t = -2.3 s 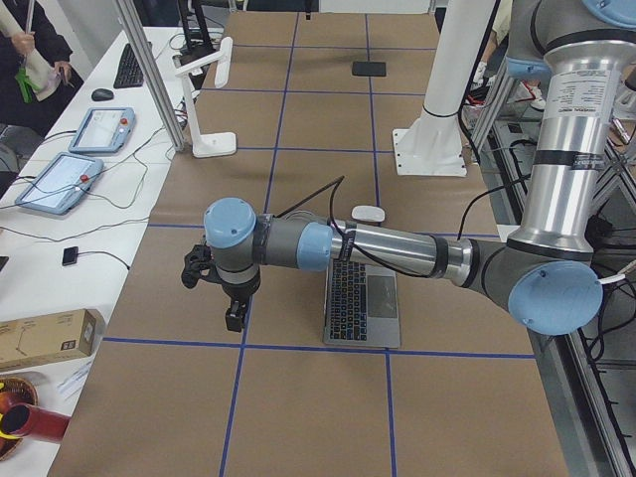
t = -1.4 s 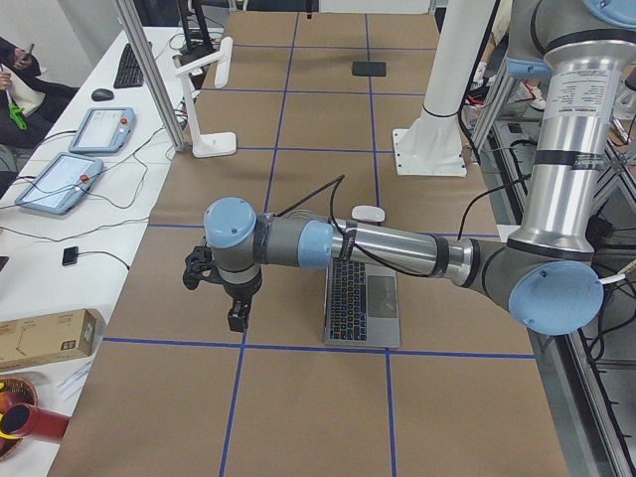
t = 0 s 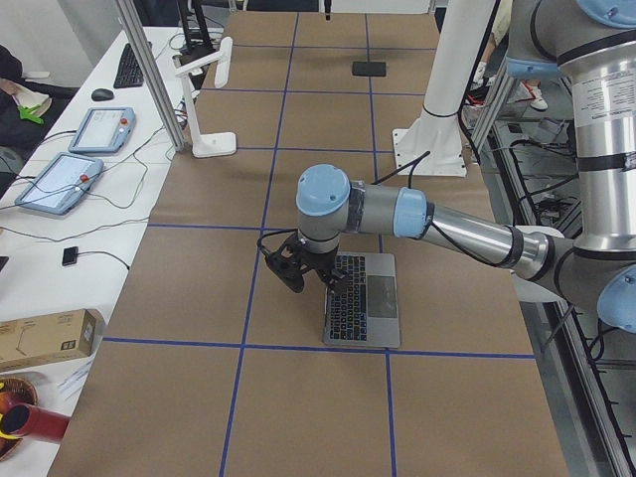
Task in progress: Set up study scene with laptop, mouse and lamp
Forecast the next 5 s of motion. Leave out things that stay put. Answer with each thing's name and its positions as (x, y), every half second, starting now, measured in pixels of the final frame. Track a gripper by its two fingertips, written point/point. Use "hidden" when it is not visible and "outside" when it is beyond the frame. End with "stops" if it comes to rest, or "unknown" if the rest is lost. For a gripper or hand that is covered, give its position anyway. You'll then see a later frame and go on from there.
grey open laptop: (360, 297) (360, 297) (360, 297) (360, 297) (360, 297) (360, 297) (359, 287) (359, 271) (353, 248) (339, 216) (325, 188)
robot's left gripper: (329, 293)/(302, 267) (330, 267)/(298, 252) (333, 259)/(301, 248) (338, 263)/(307, 256) (345, 272)/(314, 267) (336, 275)/(322, 273) (328, 265)/(326, 265) (332, 249)/(330, 249) (324, 221)/(322, 221) (310, 184)/(309, 183) (301, 153)/(299, 153)
robot's right gripper: (329, 20)/(329, 11) (337, 21)/(337, 13) (339, 20)/(339, 13) (341, 20)/(341, 13) (342, 21)/(343, 14) (343, 21)/(343, 14) (344, 21)/(344, 14) stops

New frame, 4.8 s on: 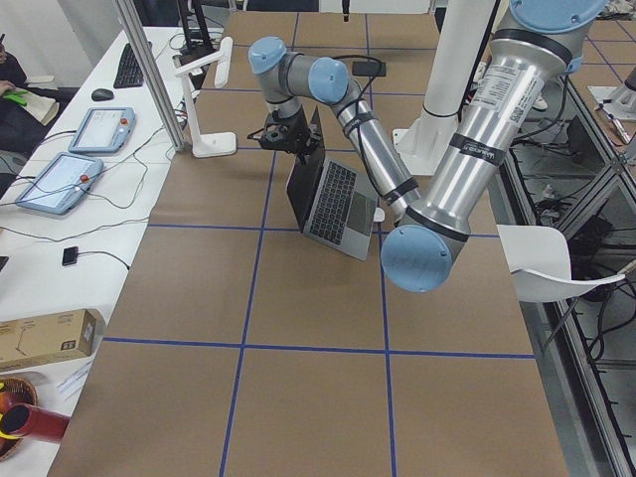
grey open laptop: (331, 197) (317, 176) (304, 166) (292, 157) (282, 152) (278, 152) (279, 154) (282, 158) (285, 161) (281, 159) (277, 157)
robot's left gripper: (306, 163)/(304, 163) (293, 141)/(291, 141) (283, 127)/(281, 127) (269, 120)/(267, 120) (257, 112)/(256, 111) (252, 115)/(251, 115) (256, 119)/(255, 119) (259, 125)/(257, 125) (263, 131)/(261, 131) (258, 133)/(257, 133) (253, 131)/(252, 131)

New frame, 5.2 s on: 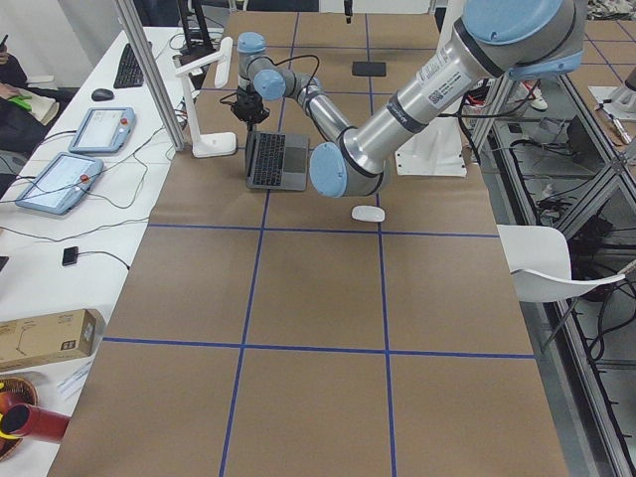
robot's left gripper: (252, 131)/(250, 131) (253, 133)/(252, 133) (253, 131)/(252, 131) (253, 131)/(251, 131) (255, 133)/(247, 131) (259, 125)/(240, 120) (273, 126)/(249, 115) (292, 147)/(275, 130) (297, 179)/(291, 158) (294, 199)/(295, 176) (295, 204)/(298, 180)
robot's right gripper: (350, 23)/(351, 16) (350, 23)/(351, 17) (350, 23)/(351, 17) (350, 23)/(351, 17) (350, 23)/(351, 17) (350, 23)/(351, 17) (350, 23)/(351, 17) (347, 24)/(348, 17) (346, 25)/(349, 19) (346, 28)/(350, 23) (351, 37)/(353, 33)

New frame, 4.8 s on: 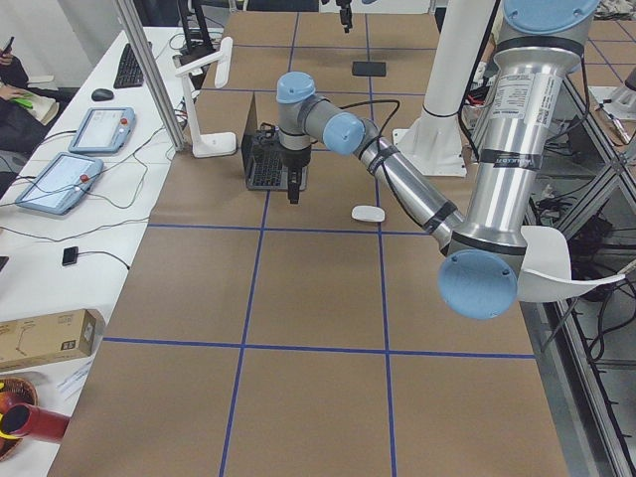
black mouse pad: (369, 69) (369, 69) (369, 69) (369, 69) (369, 69) (369, 69) (369, 69) (369, 69) (370, 70) (368, 71) (356, 72)
robot's right gripper: (349, 33)/(351, 29) (355, 41)/(356, 36) (361, 46)/(361, 42) (363, 49)/(363, 45) (364, 57)/(363, 53) (363, 63)/(362, 60) (362, 65)/(361, 61) (362, 65)/(361, 62) (363, 65)/(363, 65) (362, 62)/(362, 62) (354, 60)/(354, 60)

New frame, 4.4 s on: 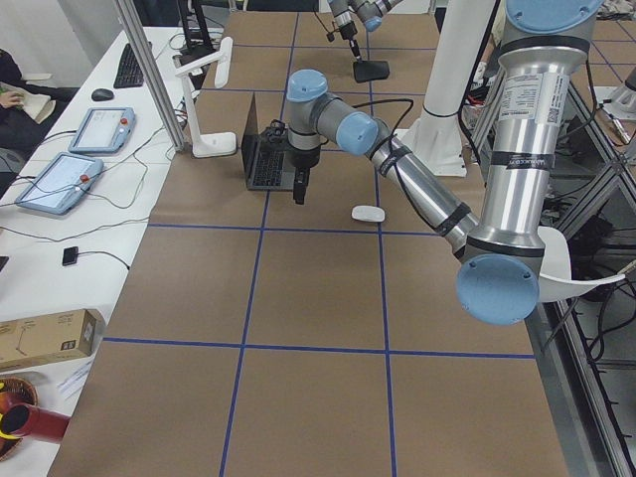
black mouse pad: (371, 71) (359, 72) (348, 73) (336, 74) (327, 76) (320, 77) (316, 80) (312, 82) (309, 84) hidden hidden
robot's left gripper: (300, 204)/(305, 180) (296, 206)/(302, 182) (293, 210)/(300, 186) (288, 218)/(296, 194) stops
robot's right gripper: (362, 63)/(362, 63) (357, 59)/(357, 59) (343, 62)/(343, 62) (331, 64)/(331, 64) (325, 67)/(325, 67) (315, 65)/(315, 65) (312, 68)/(312, 68) (309, 72)/(309, 72) (305, 71)/(306, 71) (301, 73)/(306, 64) (302, 71)/(308, 60)

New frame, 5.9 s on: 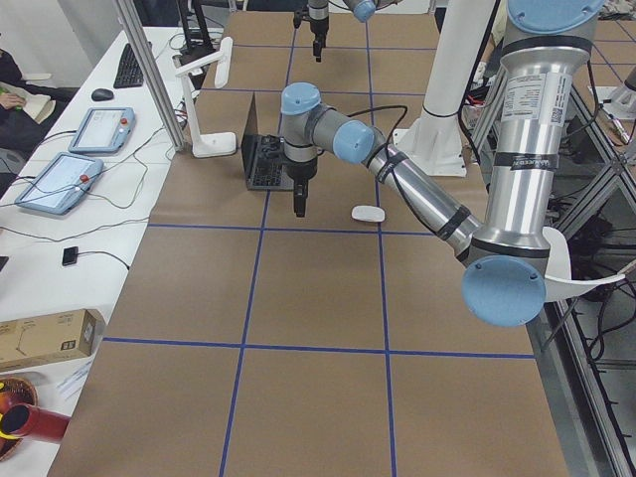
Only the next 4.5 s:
robot's left gripper: (300, 216)/(303, 192) (315, 211)/(315, 190) (334, 213)/(335, 193) (347, 220)/(351, 202) (354, 220)/(358, 203) (357, 223)/(363, 205) (361, 223)/(366, 205) (366, 223)/(370, 206) (367, 223)/(371, 209) (368, 219)/(371, 207)
robot's right gripper: (321, 62)/(325, 49) (332, 51)/(333, 37) (338, 41)/(335, 27) stops

